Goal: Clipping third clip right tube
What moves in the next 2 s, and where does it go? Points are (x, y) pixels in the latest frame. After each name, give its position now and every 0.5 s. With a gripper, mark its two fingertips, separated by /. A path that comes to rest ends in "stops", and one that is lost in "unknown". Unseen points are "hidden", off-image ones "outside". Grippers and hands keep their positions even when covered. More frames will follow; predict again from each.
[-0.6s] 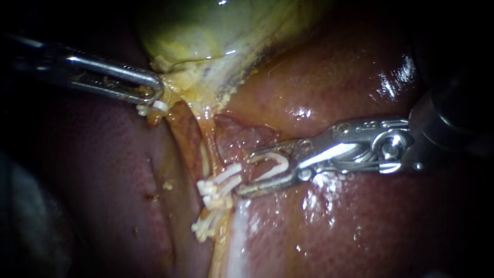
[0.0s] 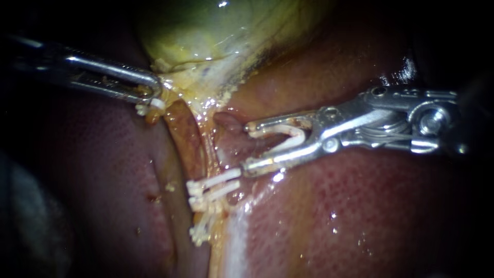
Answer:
white surgical clip: (279, 141) (240, 133) (208, 129) (192, 116) (188, 106)
white surgical clip: (215, 181) (215, 181) (212, 180) (208, 166) (207, 157)
white surgical clip: (216, 195) (216, 195) (213, 194) (207, 181) (206, 173)
pale tissue tube: (216, 194) (216, 194) (215, 194) (213, 187) (214, 183)
right gripper: (245, 128)/(242, 167) (216, 119)/(203, 154) (183, 119)/(171, 146) (160, 109)/(153, 129) (152, 102)/(149, 115)

